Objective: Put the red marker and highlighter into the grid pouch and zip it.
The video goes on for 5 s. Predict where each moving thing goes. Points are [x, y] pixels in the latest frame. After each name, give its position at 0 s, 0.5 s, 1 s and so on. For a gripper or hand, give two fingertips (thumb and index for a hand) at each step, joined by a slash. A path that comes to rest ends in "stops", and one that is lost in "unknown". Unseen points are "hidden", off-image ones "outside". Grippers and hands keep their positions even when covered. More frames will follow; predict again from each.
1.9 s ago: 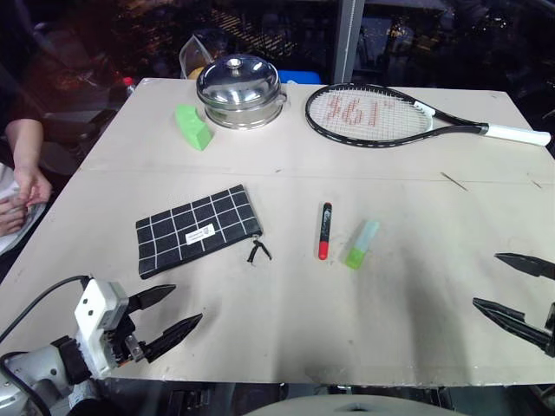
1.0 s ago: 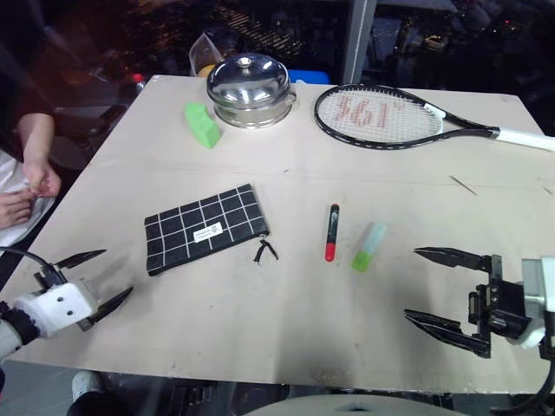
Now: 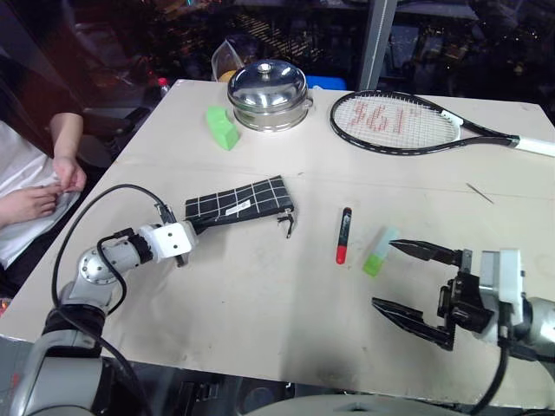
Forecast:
black grid pouch: [238, 204] [271, 205] [301, 205] [312, 205] [331, 203] [349, 196] [350, 187] [342, 176] [317, 182] [290, 183] [272, 182]
red and black marker: [344, 236] [334, 234] [334, 234] [334, 234] [333, 233] [330, 233] [328, 232] stops
green highlighter: [381, 251] [371, 248] stops
left gripper: [193, 217]/[210, 226] [251, 214]/[257, 221] [278, 214]/[281, 220] [284, 207]/[287, 213] [297, 207]/[300, 213] [313, 201]/[315, 207] [315, 193]/[318, 199] [308, 187]/[311, 193] [289, 191]/[293, 197] [268, 190]/[272, 196] [254, 188]/[259, 195]
right gripper: [388, 242]/[372, 300] [351, 223]/[323, 244] [344, 193]/[320, 204] [336, 207]/[326, 212] [318, 211]/[314, 215] [304, 208]/[302, 211] [312, 196]/[309, 200] [340, 171]/[336, 176] [344, 174]/[334, 182] [338, 173]/[319, 187] [332, 201]/[311, 213]
hand on the left: [52, 185]/[63, 189] [27, 192]/[40, 193] [24, 193]/[37, 193] [24, 194]/[38, 195] [23, 190]/[40, 190] [19, 188]/[37, 190] [15, 185]/[31, 190] [17, 178]/[29, 183] [15, 181]/[27, 185] [15, 184]/[27, 189] [15, 186]/[27, 192]
hand on the right: [64, 185]/[75, 190] [39, 189]/[51, 195] [37, 190]/[48, 196] [37, 190]/[48, 197] [50, 188]/[43, 196] [55, 187]/[30, 188] [42, 182]/[17, 181] [29, 169]/[22, 184] [24, 167]/[21, 185] stops

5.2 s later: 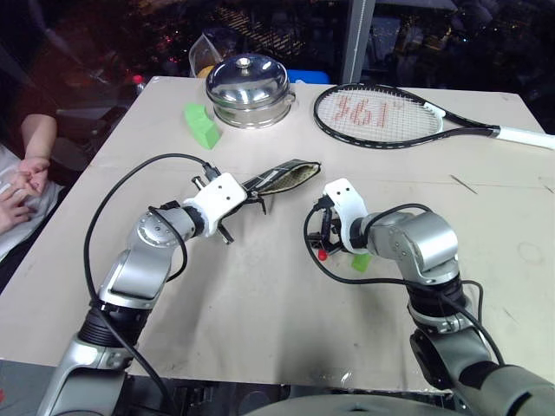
black grid pouch: [271, 181] [273, 185] [278, 188] [286, 190] [291, 190] [300, 193] [304, 191] [300, 186] [298, 184] [308, 193] [314, 189]
red and black marker: [325, 231] [312, 226] [321, 186] [324, 186] [330, 190] [321, 195] [316, 193] [315, 187] [315, 182] hidden hidden
green highlighter: [369, 247] [369, 247] [368, 246] [368, 246] [367, 246] [369, 246] [369, 246] [368, 248] [364, 238] [343, 187] [341, 188]
left gripper: [253, 187]/[258, 193] [254, 192]/[258, 198] [258, 198]/[263, 205] [265, 201]/[269, 207] [269, 200]/[273, 206] [277, 202]/[280, 208] [280, 200]/[283, 206] [274, 195]/[278, 201] [272, 193]/[275, 199] [282, 198]/[285, 204] [286, 196]/[290, 202]
right gripper: [330, 230]/[312, 237] [307, 219]/[302, 224] [307, 179]/[305, 184] [311, 180]/[310, 185] [326, 182]/[325, 194] [333, 179]/[330, 208] [355, 184]/[345, 224] [361, 215]/[360, 242] [360, 230]/[365, 245] [335, 179]/[332, 191] [330, 181]/[329, 193]
hand on the left: [15, 187]/[27, 192] [24, 192]/[37, 200] [14, 210]/[31, 219] [10, 215]/[27, 224] [9, 212]/[23, 219] [12, 201]/[25, 204] [16, 193]/[28, 193] [16, 195]/[28, 196] [17, 196]/[28, 197] [18, 194]/[30, 194] [16, 193]/[29, 192]
hand on the right: [20, 170]/[22, 185] [51, 190]/[29, 189] [44, 211]/[18, 209] [37, 216]/[13, 212] [34, 216]/[11, 213] [37, 215]/[16, 213] [40, 212]/[22, 213] stops

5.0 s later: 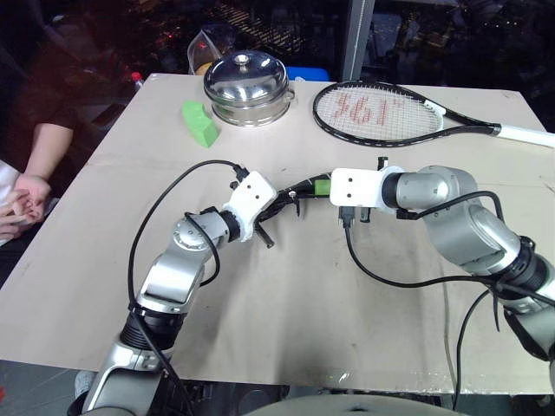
black grid pouch: [314, 189] [316, 188] [319, 187] [317, 192] [317, 198] [328, 205] [328, 202] [329, 195] [327, 190] stops
green highlighter: [341, 188] [343, 188] [345, 188] hidden hidden [339, 206] [337, 203] [338, 197] [336, 191] hidden hidden
left gripper: [286, 196]/[290, 202] [288, 196]/[292, 202] [290, 196]/[294, 202] [295, 206]/[299, 212] [298, 213]/[302, 219] [298, 203]/[302, 210] [298, 202]/[301, 208] [298, 201]/[302, 207] [298, 200]/[301, 206] [297, 198]/[301, 204] [299, 193]/[302, 201]
right gripper: [330, 181]/[329, 193] [332, 179]/[332, 194] [335, 177]/[336, 194] [323, 181]/[322, 203] [316, 191]/[308, 218] [330, 211]/[313, 246] [314, 212]/[295, 245] [306, 215]/[291, 232] [291, 201]/[288, 205] [336, 186]/[333, 191] [379, 196]/[375, 201]
hand on the left: [16, 193]/[29, 192] [21, 189]/[36, 191] [26, 184]/[45, 191] [29, 182]/[48, 186] [30, 179]/[48, 184] [26, 184]/[44, 188] [32, 193]/[48, 194] [38, 193]/[55, 198] [43, 192]/[60, 196] stops
hand on the right: [42, 212]/[23, 213] [48, 200]/[25, 197] [54, 185]/[27, 179] [56, 182]/[29, 176] [56, 181]/[30, 176] [49, 179]/[30, 179] [39, 166]/[53, 184] outside outside outside outside

